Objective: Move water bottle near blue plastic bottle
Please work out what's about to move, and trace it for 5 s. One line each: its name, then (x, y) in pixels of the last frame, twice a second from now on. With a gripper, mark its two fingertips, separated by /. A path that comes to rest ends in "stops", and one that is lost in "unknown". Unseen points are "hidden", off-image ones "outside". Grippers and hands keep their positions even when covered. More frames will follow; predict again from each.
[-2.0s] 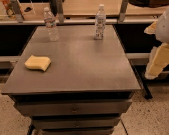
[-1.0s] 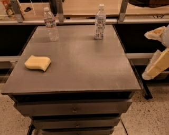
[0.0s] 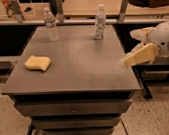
robot gripper: (121, 65)/(131, 34) (118, 62)/(128, 30) (109, 63)/(122, 33) (83, 62)/(98, 36) (69, 59)/(85, 36) (61, 54)/(77, 32) (55, 49)/(72, 30) (51, 46)/(69, 28) (47, 43)/(65, 26) (43, 40)/(61, 24) (40, 36)/(57, 21)

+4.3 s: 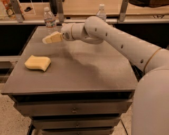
clear water bottle with red label: (51, 26) (51, 26) (51, 25) (50, 25) (52, 25) (57, 26) (62, 26) (72, 27) (82, 28) (89, 30) (91, 30)
robot gripper: (44, 41)/(63, 25) (41, 38)/(59, 22) (40, 33)/(55, 20) (39, 27)/(51, 18) (43, 25)/(53, 17) (49, 24)/(58, 17) (54, 24)/(63, 17) (65, 25)/(74, 19) (76, 26)/(85, 20) (83, 28)/(93, 21) (85, 28)/(96, 22)

